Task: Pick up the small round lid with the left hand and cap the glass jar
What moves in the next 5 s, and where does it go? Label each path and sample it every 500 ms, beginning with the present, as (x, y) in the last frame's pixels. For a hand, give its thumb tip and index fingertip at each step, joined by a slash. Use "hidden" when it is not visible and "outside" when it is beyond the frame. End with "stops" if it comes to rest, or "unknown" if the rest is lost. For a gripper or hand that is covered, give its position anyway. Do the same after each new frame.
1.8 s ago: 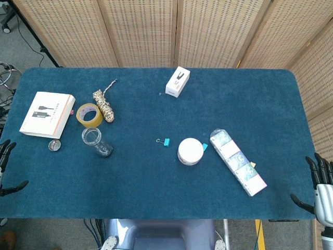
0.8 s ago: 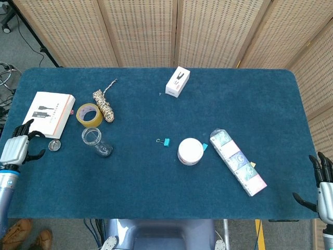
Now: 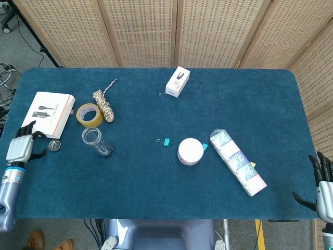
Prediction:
small round metal lid: (55, 145) (55, 145) (55, 145) (55, 145) (54, 146) (54, 145) (53, 144) (55, 139) (66, 132) (82, 129) (89, 131)
left robot hand: (46, 149)/(46, 137) (51, 143)/(51, 131) (53, 147)/(52, 136) (53, 146)/(54, 140) (53, 146)/(54, 142) (52, 145)/(53, 142) (51, 143)/(52, 141) (53, 138)/(53, 136) (63, 130)/(65, 128) (79, 127)/(80, 125) (86, 129)/(88, 127)

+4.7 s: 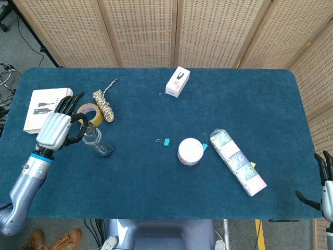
small round metal lid: (88, 129) (89, 132) (90, 134) stops
left robot hand: (85, 127)/(87, 125) (87, 130)/(88, 128) (88, 132)/(89, 130) (89, 132)/(92, 130) (84, 132)/(89, 114) (76, 142)/(81, 114) (80, 155)/(89, 125) (83, 164)/(93, 133) (83, 167)/(94, 137) (85, 167)/(95, 138) (83, 165)/(92, 135)

